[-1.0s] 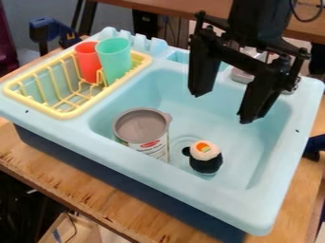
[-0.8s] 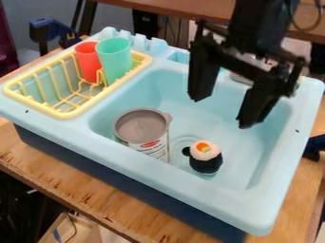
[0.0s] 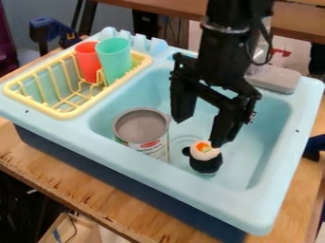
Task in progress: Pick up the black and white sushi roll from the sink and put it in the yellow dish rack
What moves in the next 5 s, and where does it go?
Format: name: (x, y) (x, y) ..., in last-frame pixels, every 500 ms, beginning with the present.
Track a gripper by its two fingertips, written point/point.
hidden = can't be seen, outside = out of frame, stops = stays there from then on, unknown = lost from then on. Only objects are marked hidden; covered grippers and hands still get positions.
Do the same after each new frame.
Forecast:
black and white sushi roll: (206, 157) (206, 157) (206, 157) (206, 157) (206, 157) (211, 145) (194, 114) (125, 65) (92, 60) (66, 65) (63, 77)
black robot gripper: (181, 121)/(217, 146) (191, 124)/(224, 147) (192, 136)/(223, 160) (189, 150)/(217, 168) (186, 159)/(217, 178) (200, 150)/(222, 162) (184, 121)/(205, 132) (116, 78)/(139, 86) (83, 73)/(104, 79) (59, 77)/(78, 82) (55, 87)/(75, 91)

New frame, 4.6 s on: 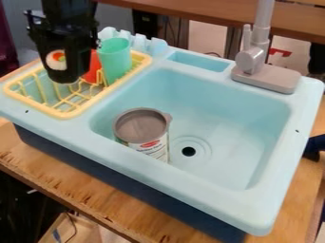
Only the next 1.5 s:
black and white sushi roll: (61, 66) (64, 79) (66, 93) (68, 106)
black robot gripper: (54, 78)/(73, 82) (56, 89)/(75, 93) (57, 100)/(78, 104) (58, 112)/(81, 115)

